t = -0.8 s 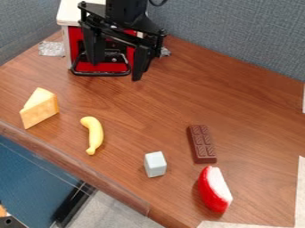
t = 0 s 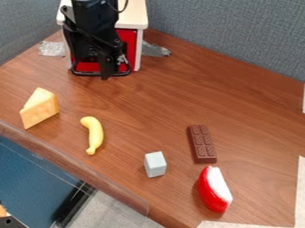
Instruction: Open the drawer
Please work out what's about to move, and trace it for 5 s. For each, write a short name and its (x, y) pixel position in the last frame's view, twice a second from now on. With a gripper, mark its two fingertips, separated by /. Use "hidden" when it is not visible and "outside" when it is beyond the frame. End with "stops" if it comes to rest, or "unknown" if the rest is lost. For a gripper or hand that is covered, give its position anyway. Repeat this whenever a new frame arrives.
red drawer with black handle: (102, 47) (102, 47) (102, 47) (102, 47) (102, 47) (102, 51) (102, 54) (102, 58) (101, 63) (100, 66) (99, 68)
black robot gripper: (81, 63)/(106, 79) (89, 61)/(101, 82) (95, 64)/(100, 89) (98, 69)/(102, 94) (100, 78)/(102, 87) (101, 83)/(103, 92) (102, 89)/(104, 97) (101, 95)/(102, 103) (99, 104)/(100, 111) (97, 110)/(98, 118) (96, 115)/(97, 123)

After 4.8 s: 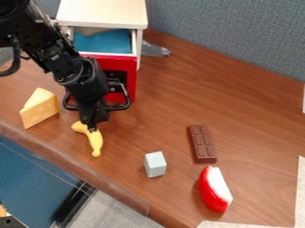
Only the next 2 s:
yellow toy banana: (91, 136) (89, 137) (85, 141) (77, 147) (75, 148)
black robot gripper: (96, 113)/(97, 121) (95, 117)/(96, 125) (94, 116)/(95, 129) (93, 110)/(94, 137) (91, 92)/(95, 121)

